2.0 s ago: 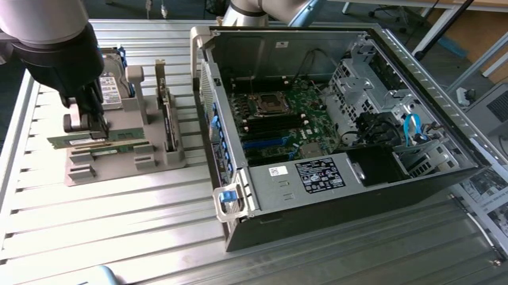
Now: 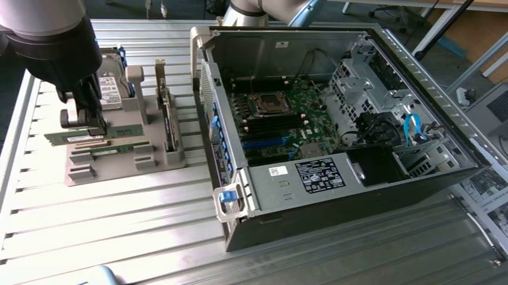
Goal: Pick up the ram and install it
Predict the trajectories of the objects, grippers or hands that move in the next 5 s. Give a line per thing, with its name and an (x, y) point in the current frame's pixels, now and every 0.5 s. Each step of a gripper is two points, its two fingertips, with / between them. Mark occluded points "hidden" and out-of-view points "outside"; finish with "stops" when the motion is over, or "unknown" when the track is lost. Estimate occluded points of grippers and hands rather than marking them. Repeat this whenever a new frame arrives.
green RAM stick: (95, 135) (95, 134) (94, 133) (93, 132) (93, 131) (92, 130) (91, 128) (90, 127) (89, 125) stops
gripper: (100, 130)/(100, 131) (100, 130)/(99, 131) (99, 129)/(99, 130) (99, 128)/(99, 129) (98, 126)/(98, 127) (97, 125)/(97, 126) (97, 124)/(97, 125) (96, 122)/(96, 123) (95, 121)/(95, 122) stops

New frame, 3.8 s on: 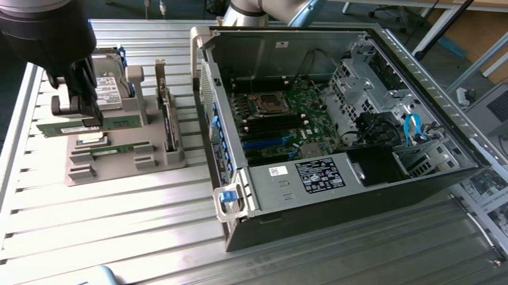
green RAM stick: (90, 126) (89, 124) (88, 123) (87, 121) (87, 120) (86, 118) (85, 117) (84, 116) (84, 114) (83, 112) (81, 110)
gripper: (96, 121)/(96, 122) (95, 120)/(95, 121) (94, 118)/(94, 119) (93, 116)/(93, 117) (93, 115)/(92, 116) (92, 113)/(92, 114) (91, 112)/(91, 113) (91, 110)/(90, 112) (90, 109)/(90, 110) (89, 106)/(89, 107) (87, 104)/(87, 105)

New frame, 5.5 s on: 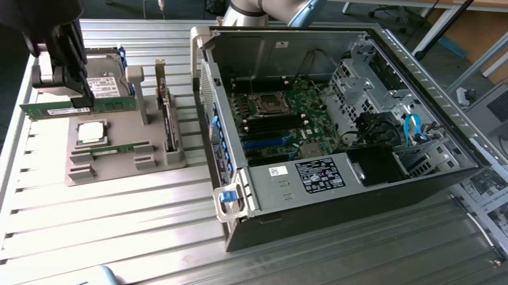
green RAM stick: (79, 108) (78, 105) (76, 103) (75, 101) (74, 99) (72, 96) (71, 93) (70, 91) (68, 89) stops
gripper: (86, 102)/(86, 103) (86, 100)/(85, 101) (84, 97)/(84, 98) (83, 95)/(83, 96) (83, 93)/(83, 95) (82, 91)/(82, 92) (81, 89)/(80, 90) (79, 86)/(79, 87) (77, 81)/(77, 82) stops

